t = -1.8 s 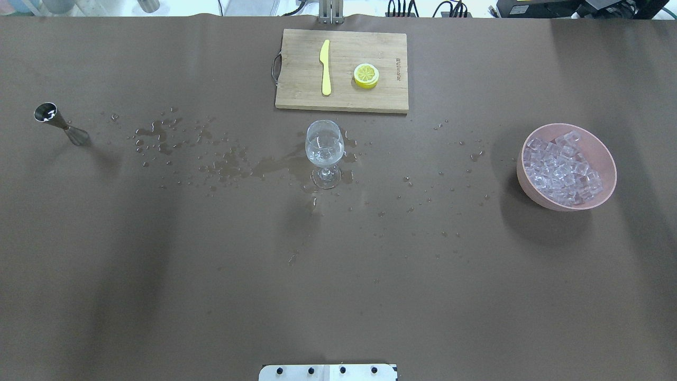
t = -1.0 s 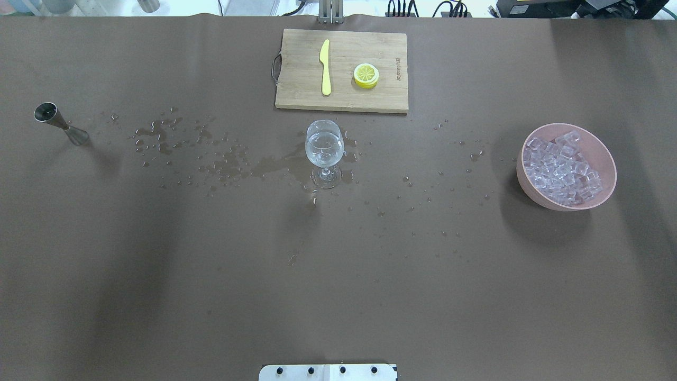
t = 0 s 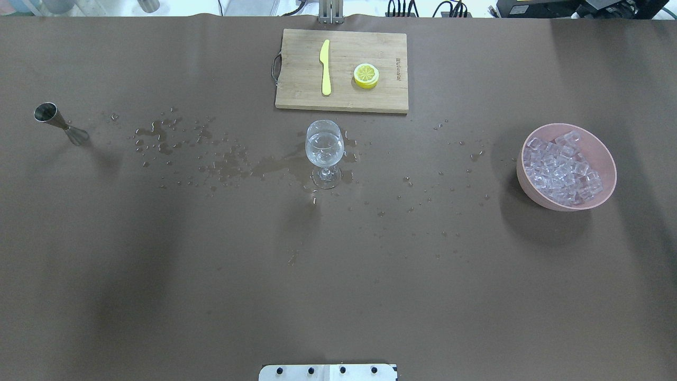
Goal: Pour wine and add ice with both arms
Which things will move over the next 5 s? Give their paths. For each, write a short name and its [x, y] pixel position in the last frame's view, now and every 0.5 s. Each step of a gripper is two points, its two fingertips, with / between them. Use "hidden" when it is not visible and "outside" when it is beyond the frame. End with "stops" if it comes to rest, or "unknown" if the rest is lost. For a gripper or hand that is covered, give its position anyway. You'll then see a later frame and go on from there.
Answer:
robot's left gripper: outside outside outside outside outside outside outside outside/[16, 122] [0, 119]/[37, 130] [21, 129]/[57, 136] [40, 117]/[77, 121]

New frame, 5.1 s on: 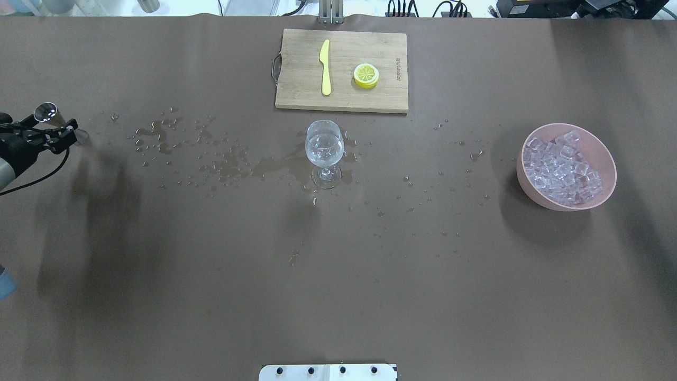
steel jigger: [61, 124] [61, 124] [61, 124] [64, 120] [71, 96] [118, 83] [189, 92] [252, 102] [283, 113] [297, 117] [293, 114]
robot's left gripper: [42, 117]/[79, 122] [54, 122]/[90, 126] [58, 123]/[92, 127] [67, 120]/[87, 122] [79, 94]/[88, 95] [102, 65]/[112, 68] [171, 74]/[180, 78] [260, 107]/[269, 114] [283, 119]/[291, 127] [293, 112]/[299, 121] [294, 108]/[300, 118]

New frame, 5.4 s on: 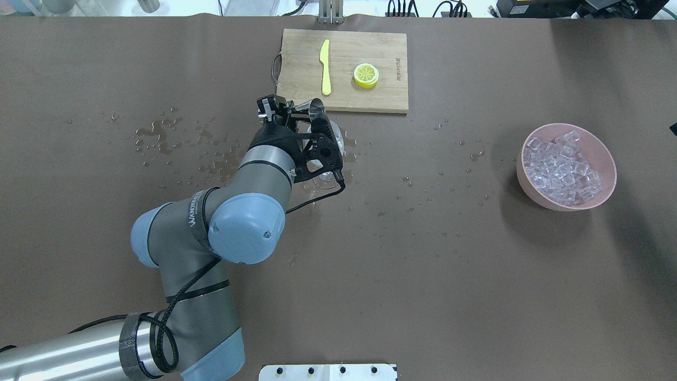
steel jigger: [291, 112] [286, 112] [285, 111] [285, 110] [274, 106] [241, 96] [209, 85] [169, 82] [102, 103] [50, 121] [49, 130]
robot's left gripper: [291, 103]/[296, 114] [285, 104]/[288, 114] [284, 101]/[285, 112] [284, 100]/[284, 111] [287, 94]/[287, 106] [259, 80]/[267, 90] [230, 79]/[241, 84] [166, 85]/[176, 88] [93, 101]/[102, 103] [55, 127]/[64, 129] [43, 138]/[52, 141]
robot's right gripper: [674, 131]/outside [673, 132]/outside [673, 132]/outside [665, 129]/outside [659, 128]/outside [655, 122]/outside [644, 121]/[673, 107] [635, 123]/[663, 107] [633, 125]/[661, 110] [633, 123]/[661, 106] [632, 121]/[660, 104]

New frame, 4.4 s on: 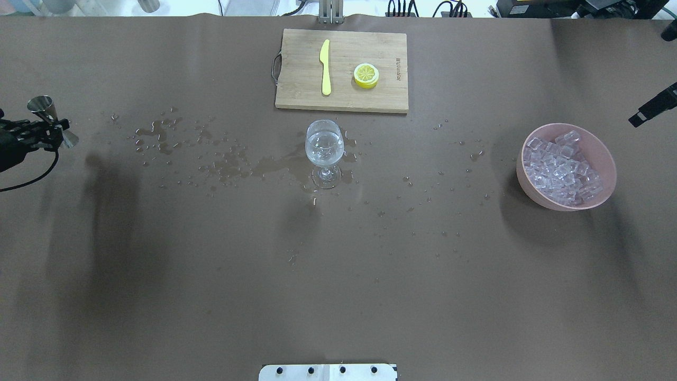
steel jigger: [51, 120] [49, 128] [48, 136] [47, 143] stops
robot's left gripper: [62, 120]/[71, 122] [44, 138]/[52, 140] [42, 139]/[53, 142] [25, 139]/[58, 149] [4, 147]/[36, 157] outside outside outside outside outside outside
robot's right gripper: [633, 123]/[660, 108] [632, 121]/[660, 104] [632, 120]/[660, 103] [632, 119]/[659, 101] [630, 115]/[658, 97] [629, 114]/[658, 96] [620, 109]/[653, 90] [592, 117]/[627, 97] [566, 141]/[599, 123] [550, 177]/[581, 160] [542, 184]/[572, 166]

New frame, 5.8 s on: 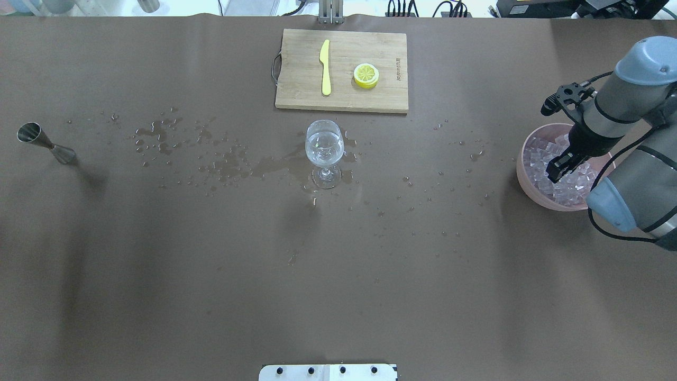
clear ice cube: [553, 178] [553, 163] [520, 128] [405, 118] [319, 115] [313, 121] [320, 129] [325, 142] stops
robot's right gripper: [550, 180]/[567, 169] [556, 166]/[565, 161] [518, 132]/[528, 129] [390, 120]/[403, 120] [304, 116]/[317, 119] [304, 122]/[318, 125] [307, 122]/[329, 126] [335, 99]/[380, 109] [504, 95]/[541, 95] [643, 113]/[674, 102] outside

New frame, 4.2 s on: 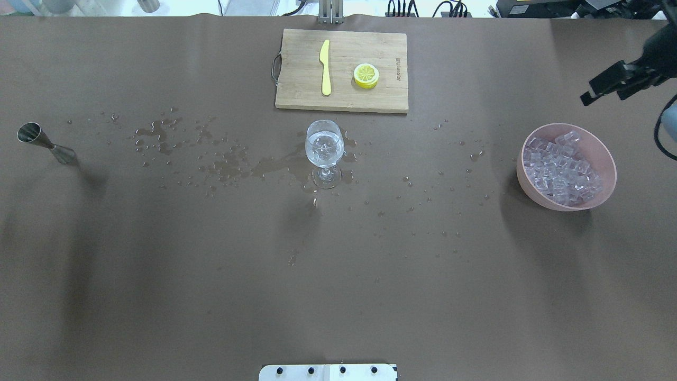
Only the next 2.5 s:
robot's right gripper: [582, 102]/[616, 97] [674, 117]/outside outside stops

